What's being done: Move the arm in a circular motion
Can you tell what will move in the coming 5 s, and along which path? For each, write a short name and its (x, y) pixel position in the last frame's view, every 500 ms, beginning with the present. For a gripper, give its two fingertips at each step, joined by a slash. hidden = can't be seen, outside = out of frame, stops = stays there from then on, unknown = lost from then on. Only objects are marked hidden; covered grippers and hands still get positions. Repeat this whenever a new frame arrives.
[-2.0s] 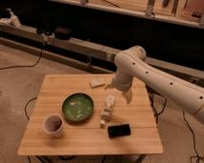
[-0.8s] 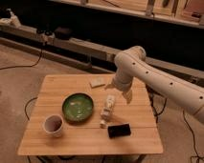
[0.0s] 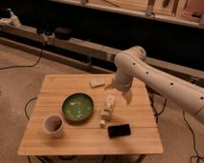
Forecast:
robot's right gripper: (127, 105)/(107, 92) (131, 111)/(110, 98) (145, 117)/(125, 101) (158, 107)/(140, 91) (156, 92)/(139, 79) (139, 84)/(122, 74) (117, 82)/(98, 76) (109, 100)/(88, 92) (110, 118)/(86, 110) (135, 132)/(112, 115) (160, 128)/(141, 108)

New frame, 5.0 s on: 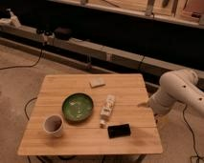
robot's right gripper: (160, 128)/(141, 108) (163, 104)/(146, 89) (147, 89)/(129, 78) (122, 87)/(103, 81) (107, 103)/(84, 98) (119, 126)/(95, 116) (151, 131)/(128, 116) (166, 105)/(147, 90) (147, 90)/(129, 79) (121, 90)/(103, 84) (114, 105)/(92, 99)

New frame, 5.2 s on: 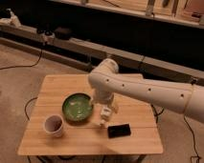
robot's right gripper: (115, 113)/(92, 106) (127, 131)/(104, 117) (156, 127)/(137, 109) (163, 104)/(146, 89) (142, 89)/(125, 79) (116, 87)/(98, 80) (107, 106)/(85, 99) (126, 131)/(104, 118) (156, 121)/(137, 104) (154, 100)/(135, 88) (128, 89)/(110, 84)

